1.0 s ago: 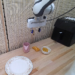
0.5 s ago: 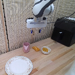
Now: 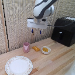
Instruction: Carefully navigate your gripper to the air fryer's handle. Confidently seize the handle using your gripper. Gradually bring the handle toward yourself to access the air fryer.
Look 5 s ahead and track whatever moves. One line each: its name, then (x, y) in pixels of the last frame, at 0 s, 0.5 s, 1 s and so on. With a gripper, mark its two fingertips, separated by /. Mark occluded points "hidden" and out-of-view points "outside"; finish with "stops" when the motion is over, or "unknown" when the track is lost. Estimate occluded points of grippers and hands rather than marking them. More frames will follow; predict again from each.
gripper: (40, 33)/(33, 32) (42, 34)/(35, 33) (44, 36)/(39, 34) (47, 37)/(43, 35) (52, 34)/(47, 33) (54, 33)/(49, 32) (58, 33)/(53, 32) (62, 34)/(57, 32) (63, 34)/(58, 33) (63, 35)/(58, 34) (62, 35)/(60, 34)

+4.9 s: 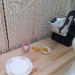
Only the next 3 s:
black air fryer basket: (61, 36) (61, 36) (61, 37) (60, 37) (59, 38) (58, 39) (56, 40)
gripper: (62, 35)/(60, 34) (62, 36)/(60, 35) (61, 36)/(58, 36) (59, 38)/(57, 37) (57, 39)/(55, 38) (56, 40)/(53, 39) (52, 42)/(50, 41)

